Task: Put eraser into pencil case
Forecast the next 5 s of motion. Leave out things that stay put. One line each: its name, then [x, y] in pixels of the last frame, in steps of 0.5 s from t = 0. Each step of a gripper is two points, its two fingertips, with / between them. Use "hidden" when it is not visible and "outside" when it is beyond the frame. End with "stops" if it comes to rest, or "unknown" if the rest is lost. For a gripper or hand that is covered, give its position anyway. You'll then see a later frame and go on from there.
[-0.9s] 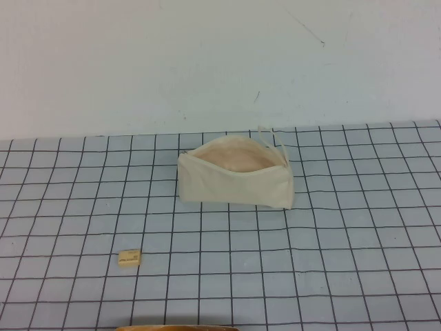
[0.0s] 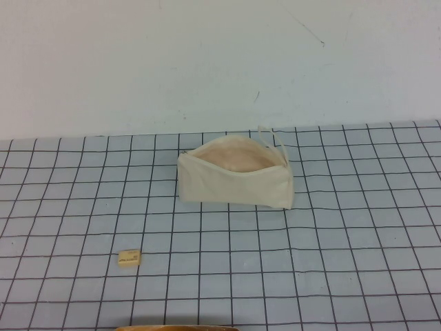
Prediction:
robot's left gripper: outside outside outside outside [63, 246]/[63, 246] [73, 215]/[73, 215] [108, 251]/[124, 255] [116, 256]/[147, 258] [119, 257]/[147, 258] [124, 255]/[137, 256] [173, 187]/[179, 188]

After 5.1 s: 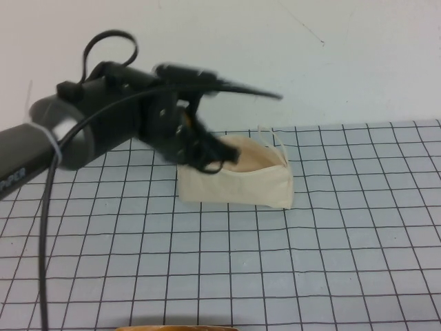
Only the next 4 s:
robot's left gripper: [197, 159]/[203, 160] [219, 147]/[234, 151] [201, 127]/[208, 129] [137, 171]/[137, 171] [50, 280]/[50, 280] [21, 276]/[21, 276] outside outside outside

